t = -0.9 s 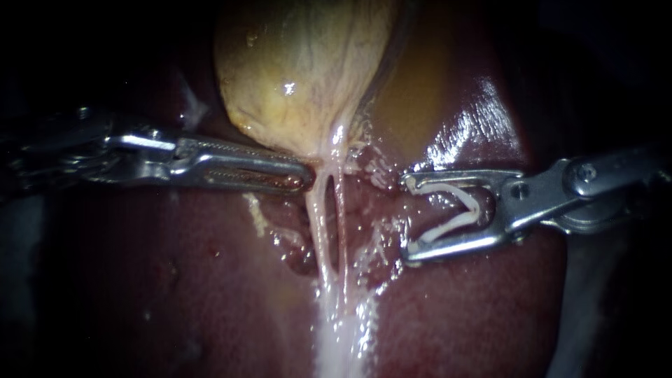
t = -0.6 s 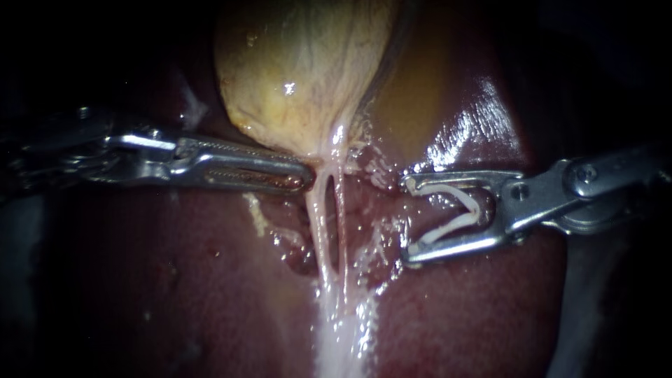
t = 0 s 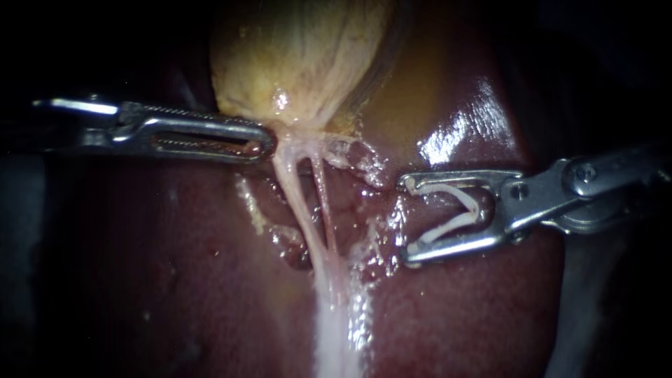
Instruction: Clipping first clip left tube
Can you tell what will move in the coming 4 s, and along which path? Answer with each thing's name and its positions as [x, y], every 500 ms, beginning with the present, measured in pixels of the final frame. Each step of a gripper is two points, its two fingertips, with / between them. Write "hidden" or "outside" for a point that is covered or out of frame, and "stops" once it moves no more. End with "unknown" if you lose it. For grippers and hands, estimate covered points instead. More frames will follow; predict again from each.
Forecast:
white surgical clip: [444, 213] [437, 216] [373, 238] [351, 244] [328, 256] [314, 266] [308, 271] stops
right gripper: [401, 183]/[404, 257] [395, 184]/[398, 260] [333, 209]/[333, 281] [313, 214]/[310, 284] [292, 228]/[288, 296] [276, 239]/[274, 306] [269, 257]/[268, 296] [266, 268]/[266, 285] [265, 269]/[265, 282]

